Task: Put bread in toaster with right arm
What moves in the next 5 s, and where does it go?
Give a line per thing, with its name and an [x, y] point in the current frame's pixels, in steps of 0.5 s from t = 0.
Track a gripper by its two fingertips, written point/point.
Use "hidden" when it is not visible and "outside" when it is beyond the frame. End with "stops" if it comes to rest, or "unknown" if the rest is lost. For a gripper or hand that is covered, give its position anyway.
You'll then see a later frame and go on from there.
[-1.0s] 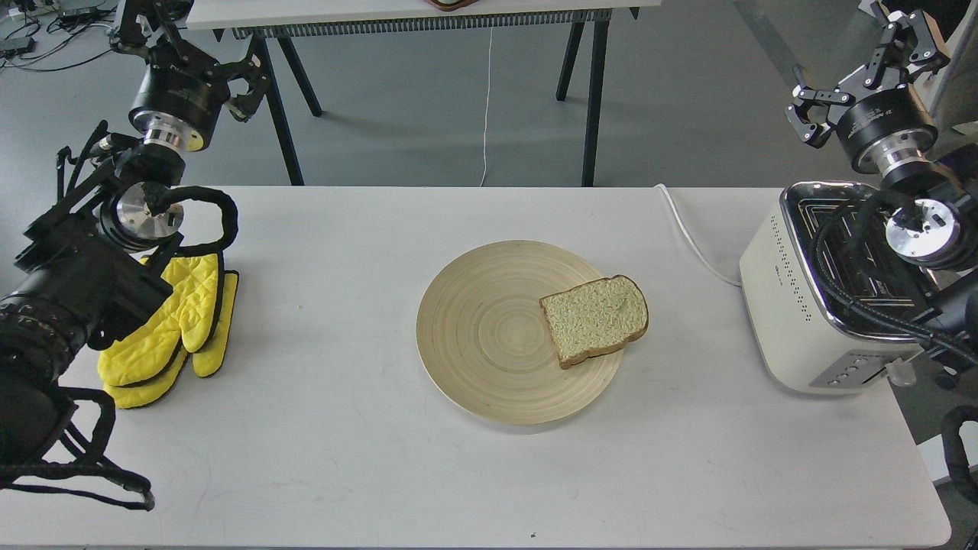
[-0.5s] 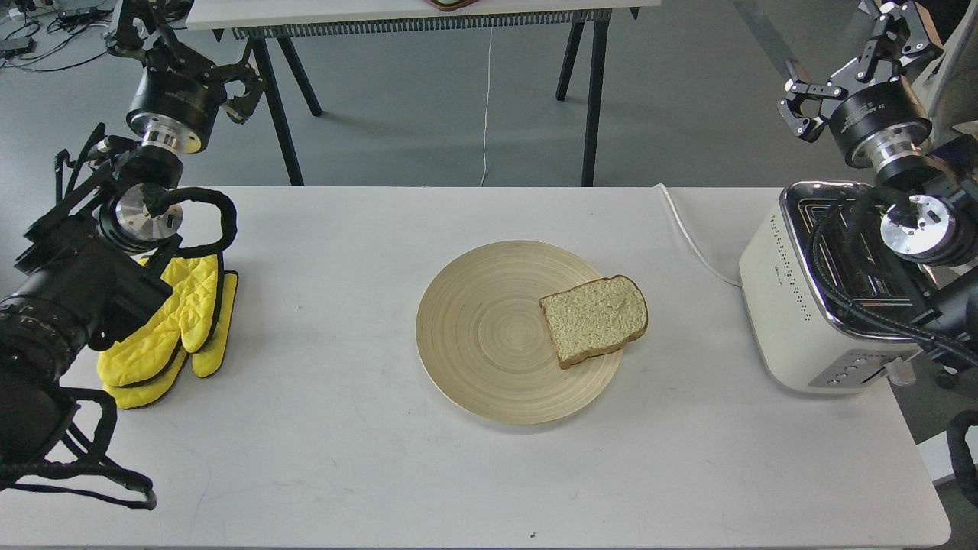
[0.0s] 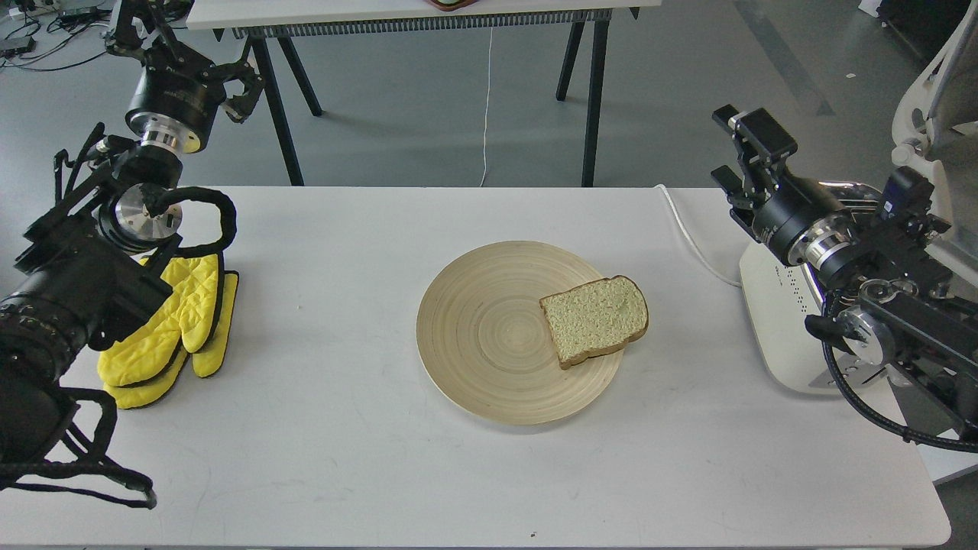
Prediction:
slice of bread: [594, 319] [594, 319] [594, 319] [593, 318] [641, 264] [843, 181] [900, 217] [883, 236] [854, 247] [840, 252] [840, 252]
robot's right gripper: [729, 105]/[723, 159] [658, 250]/[679, 283] [636, 294]/[649, 315] [631, 315]/[633, 317] [658, 267]/[660, 269] [879, 159]/[881, 161] [952, 193]/[955, 194] [912, 224]/[920, 226] [856, 172]/[899, 186] outside/[831, 28] outside/[766, 38]

